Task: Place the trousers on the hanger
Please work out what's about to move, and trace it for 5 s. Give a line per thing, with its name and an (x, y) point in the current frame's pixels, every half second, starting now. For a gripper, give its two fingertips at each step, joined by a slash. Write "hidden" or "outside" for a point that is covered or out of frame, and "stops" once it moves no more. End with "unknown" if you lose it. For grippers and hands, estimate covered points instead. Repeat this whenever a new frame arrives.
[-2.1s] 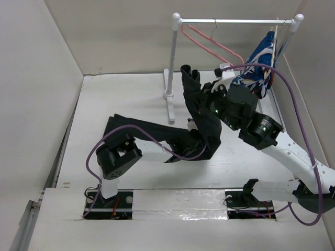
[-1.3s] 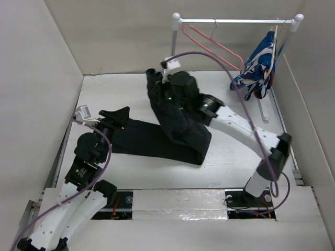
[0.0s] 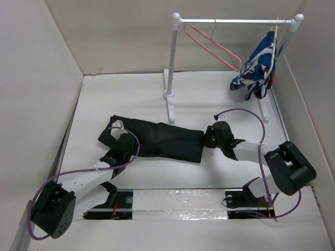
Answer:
pink hanger: (213, 46) (213, 46) (213, 46) (213, 45) (216, 47) (220, 64) (213, 115) (211, 116) (214, 114) (215, 121) (207, 135)
robot's left gripper: (134, 141)/(143, 135) (132, 135)/(139, 130) (165, 125)/(166, 126) (163, 124)/(169, 125) (163, 125)/(169, 126) (164, 126)/(173, 128) (202, 132)/(211, 134) (208, 131)/(218, 131) (215, 127)/(222, 126) (215, 133)/(216, 133) (205, 146)/(206, 146)
robot's right gripper: (201, 140)/(201, 140) (200, 124)/(208, 125) (235, 56)/(250, 53) (224, 65)/(232, 62) (220, 65)/(220, 65) (226, 89)/(226, 89) (217, 136)/(217, 136) (215, 140)/(215, 140) (214, 141)/(214, 141) (206, 147)/(219, 147) (212, 141)/(212, 141)

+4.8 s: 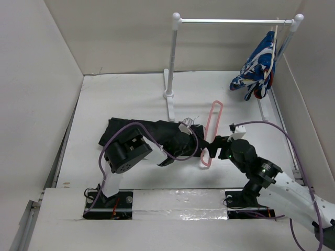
black trousers: (153, 138) (153, 138) (153, 138) (153, 138) (168, 132) (172, 131) (184, 131) (187, 132) (188, 131) (191, 130) (193, 130)
pink hanger: (210, 133) (203, 136) (201, 137) (200, 136) (203, 133) (209, 131) (202, 130) (194, 130) stops
robot's left gripper: (208, 143)/(209, 143) (202, 147)/(203, 147) (202, 147)/(203, 147) (199, 147)/(200, 147) (197, 142)/(198, 142) (205, 146)/(207, 146) (204, 141)/(205, 141) (191, 144)/(192, 144) (185, 139)/(186, 139) (190, 141)/(191, 140) (185, 142)/(186, 141)
robot's right gripper: (207, 145)/(219, 144) (208, 140)/(209, 140) (198, 135)/(203, 135) (200, 135)/(200, 135) (217, 129)/(217, 129) (213, 129)/(213, 129) (230, 123)/(230, 123) (236, 128)/(236, 128) (239, 127)/(239, 127) (242, 121)/(242, 121) (244, 128)/(244, 128)

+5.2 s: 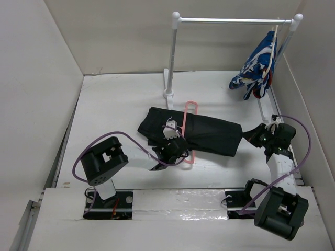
black trousers: (191, 132) (182, 135) (176, 138) (173, 136) (171, 121) (196, 95) (207, 71) (208, 63) (215, 59) (216, 62) (213, 68)
pink hanger: (189, 132) (183, 131) (178, 132) (178, 129) (177, 112) (193, 82) (204, 57) (209, 47) (214, 41) (216, 45) (217, 51)
robot's left gripper: (183, 141)/(184, 141) (181, 140)/(183, 140) (176, 142)/(178, 142) (175, 142)/(177, 142) (171, 127)/(184, 130) (145, 115)/(156, 116) (130, 115)/(141, 116) (130, 116)/(142, 117) (132, 117)/(145, 117) (134, 117)/(148, 117) (138, 119)/(154, 120)
robot's right gripper: (243, 133)/(243, 133) (231, 117)/(233, 117) (175, 137)/(181, 134) (168, 135)/(168, 135) (167, 121)/(167, 121) (185, 87)/(185, 88) (196, 54)/(196, 54) (200, 45)/(200, 46) (208, 37)/(207, 37) (211, 38)/(210, 47) (213, 63)/(219, 67)

